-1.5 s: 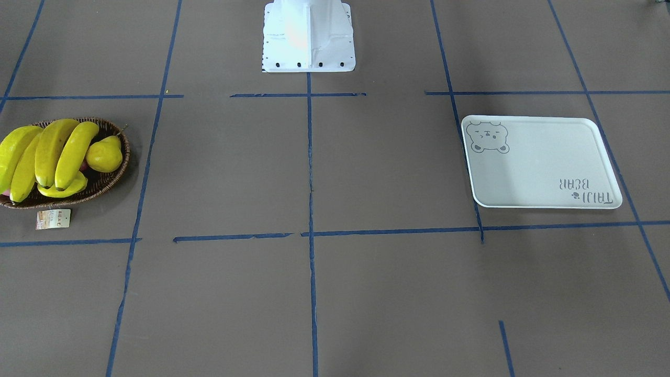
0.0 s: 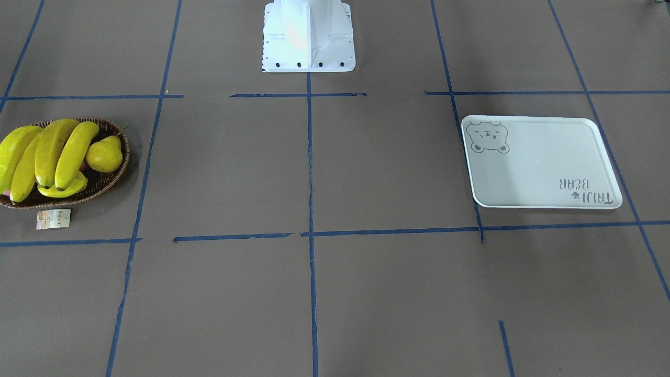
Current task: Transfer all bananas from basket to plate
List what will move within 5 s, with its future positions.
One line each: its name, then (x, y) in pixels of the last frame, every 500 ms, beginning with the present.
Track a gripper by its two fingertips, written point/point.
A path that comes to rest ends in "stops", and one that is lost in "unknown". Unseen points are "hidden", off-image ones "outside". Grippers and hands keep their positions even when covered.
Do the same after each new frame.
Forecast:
robot's right gripper: outside outside outside outside outside outside outside outside (22, 135)/outside stops

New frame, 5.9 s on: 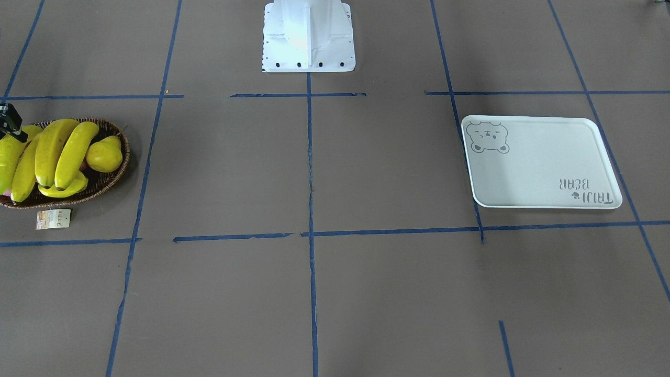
greenish-yellow banana: (9, 156) (5, 144) (3, 137) (8, 139) (79, 140) (187, 141) (237, 125) (284, 108) (311, 99) (314, 99) (317, 100)
robot's left gripper: outside outside outside outside outside/(642, 145) (563, 171)/(533, 167) (475, 171)/(450, 165) (394, 140)/(370, 130) (352, 120)/(325, 106) (330, 109)/(303, 95) (324, 106)/(299, 92)
robot's right gripper: (27, 139)/(9, 142) (6, 137)/outside outside outside (84, 145)/(70, 149) (199, 116)/(184, 123) (289, 92)/(275, 100) (315, 77)/(302, 86) (321, 73)/(308, 82) (327, 71)/(314, 80) (328, 70)/(315, 80)

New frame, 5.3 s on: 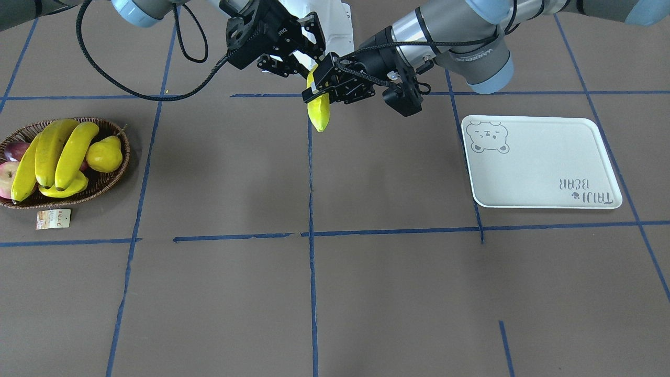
greenish-yellow banana: (318, 101) (370, 124) (421, 147) (486, 157) (564, 153) (586, 155) (587, 161) (586, 168) stops
robot's left gripper: (316, 104)/(304, 98) (321, 111)/(311, 106) (382, 154)/(372, 153) (518, 177)/(510, 179) (578, 167)/(570, 170) (591, 168)/(583, 171) (596, 171)/(586, 176) (600, 162)/(577, 171) (603, 157)/(581, 164) (597, 159)/(575, 164) (586, 159)/(565, 165)
robot's right gripper: (329, 70)/(315, 79) (337, 55)/(303, 78) (329, 58)/(294, 82) (314, 71)/(278, 93) (307, 77)/(271, 98) (305, 79)/(269, 99) (300, 84)/(265, 103) (252, 103)/(217, 118) (159, 113)/(123, 124) (103, 107)/(64, 119) (75, 113)/(36, 124)

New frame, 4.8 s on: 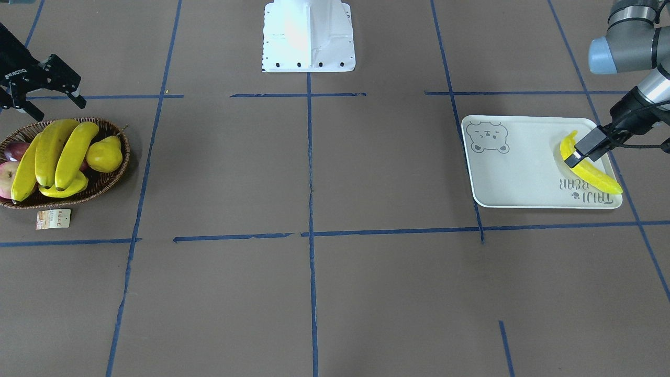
thick golden-yellow banana: (50, 150) (50, 150) (50, 150) (50, 150) (50, 150) (50, 150) (50, 149) (49, 149) (60, 145) (70, 142) (104, 135)
robot's left gripper: (589, 159)/(568, 165) (585, 159)/(564, 165) (584, 159)/(563, 165) (582, 159)/(560, 164) (581, 159)/(560, 164) (582, 159)/(560, 164) (582, 159)/(560, 164) (582, 158)/(560, 164) (581, 156)/(559, 161) (577, 155)/(556, 160) (534, 162)/(513, 166)
robot's right gripper: (83, 107)/(44, 119) (70, 118)/(33, 128) (62, 121)/(29, 128) (60, 128)/(30, 133) (60, 131)/(35, 136) (63, 138)/(38, 142) (62, 139)/(41, 142) (59, 137)/(43, 140) (11, 126)/outside outside (124, 124)/(109, 132)

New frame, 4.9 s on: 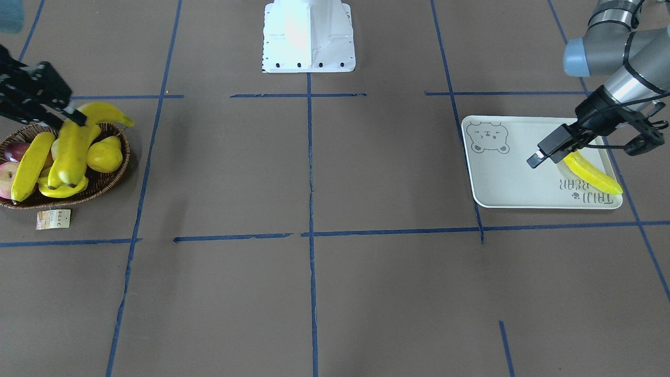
thick golden-yellow banana: (79, 139) (204, 117) (294, 99) (307, 90) (310, 89) (312, 87) (317, 86) (371, 113) (456, 141) (531, 146) (554, 155)
robot's left gripper: (549, 161)/(528, 165) (463, 157)/(442, 160) (389, 130)/(366, 126) (338, 108)/(314, 101) (323, 101)/(298, 94) (313, 98)/(296, 93) (310, 94)/(301, 91) (355, 124)/(346, 123) (472, 163)/(463, 165) (542, 161)/(533, 164) (562, 165)/(553, 169)
robot's right gripper: (90, 122)/(76, 130) (241, 107)/(227, 115) (300, 79)/(286, 89) (313, 70)/(299, 81) (316, 68)/(302, 79) (316, 67)/(302, 78) (319, 58)/(291, 80) (309, 54)/(277, 80) (286, 59)/(254, 83) (276, 67)/(244, 90) (271, 72)/(238, 94)

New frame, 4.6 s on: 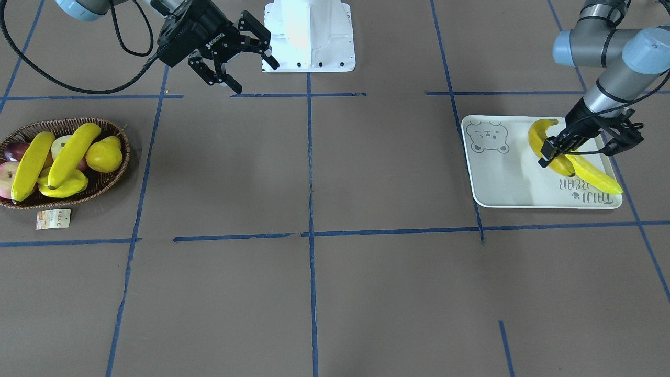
thick golden-yellow banana: (549, 148) (555, 158) (556, 162) stops
slender yellow banana: (72, 154) (72, 154) (72, 154) (72, 154) (72, 154) (72, 154) (71, 155) (68, 156) (66, 158) (61, 158) (55, 159)
robot's left gripper: (550, 162)/(541, 165) (565, 165)/(552, 169) (571, 157)/(543, 163) (568, 144)/(542, 148) (564, 142)/(538, 145) stops
robot's right gripper: (276, 68)/(243, 91) (267, 74)/(234, 95) (232, 89)/(199, 107) (151, 110)/(116, 120) (108, 119)/(68, 124) (98, 127)/(55, 128) (105, 131)/(63, 132) (99, 134)/(64, 135) (93, 136)/(63, 137) (89, 138)/(68, 139) (82, 138)/(61, 139)

